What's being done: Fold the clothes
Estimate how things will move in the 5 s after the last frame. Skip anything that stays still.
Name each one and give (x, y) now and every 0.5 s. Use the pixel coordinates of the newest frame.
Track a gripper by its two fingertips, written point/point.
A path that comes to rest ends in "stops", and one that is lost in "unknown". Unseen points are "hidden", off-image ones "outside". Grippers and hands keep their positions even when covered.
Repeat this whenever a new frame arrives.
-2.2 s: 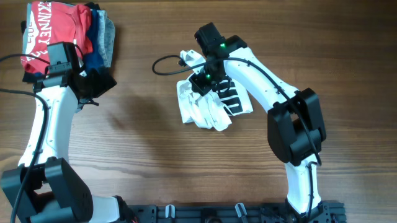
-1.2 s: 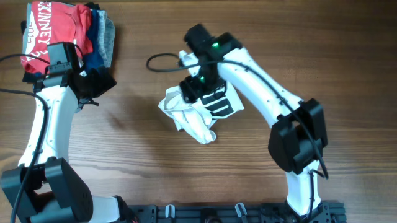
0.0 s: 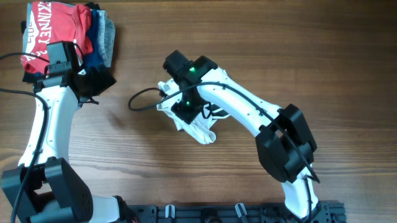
white shirt with black lettering: (202, 106) (202, 106) (202, 106) (203, 106) (205, 106) (206, 105) (207, 105) (197, 98) (140, 66) (78, 24) (66, 4)
robot's left gripper: (83, 95)/(109, 78) (84, 95)/(109, 77) (131, 104)/(157, 92) (177, 115)/(202, 102) (163, 127)/(186, 111) (161, 117)/(185, 104) (172, 116)/(195, 107) (181, 109)/(181, 109) (148, 58)/(149, 57) (83, 15)/(84, 14) outside
robot's right gripper: (183, 120)/(184, 119) (168, 130)/(176, 117) (213, 50)/(241, 43) (229, 45)/(257, 41) (229, 45)/(257, 42) (229, 44)/(257, 40) (228, 43)/(257, 39) (228, 42)/(257, 38) (229, 38)/(257, 34) stops

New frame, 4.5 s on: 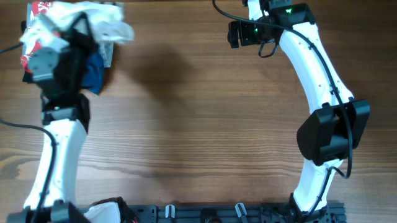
white shirt with black lettering: (78, 24) (66, 4) (59, 14) (56, 27) (55, 31) (56, 32) (58, 30) (61, 32) (63, 35) (60, 37) (60, 38)
robot's left gripper: (83, 15)/(84, 14) outside (44, 5)/(44, 4) (42, 63)/(52, 39) (60, 77)/(73, 56) (51, 9)/(82, 4) (26, 14)/(57, 7) (41, 28)/(69, 20) (49, 26)/(81, 19) (79, 2)/(116, 0) (82, 2)/(118, 0)
robot's right gripper: (229, 38)/(257, 34) (229, 39)/(258, 35) (230, 42)/(258, 38) (230, 42)/(259, 38) (230, 42)/(259, 38) (230, 40)/(258, 37) (230, 41)/(258, 38) (229, 47)/(257, 44) (227, 33)/(255, 29) outside outside

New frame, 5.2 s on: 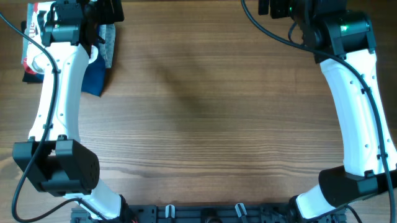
robot's left gripper: (82, 2)/(118, 0) (82, 2)/(118, 0) (82, 1)/(118, 0) (82, 2)/(118, 0) (82, 2)/(118, 0) (82, 2)/(118, 0) (82, 2)/(118, 0) (80, 7)/(116, 6) (67, 31)/(109, 29) (86, 96)/(120, 89) (89, 118)/(122, 111)
robot's right gripper: outside (303, 18)/(344, 18) (293, 85)/(327, 90) (281, 107)/(313, 109) (274, 116)/(307, 113) stops

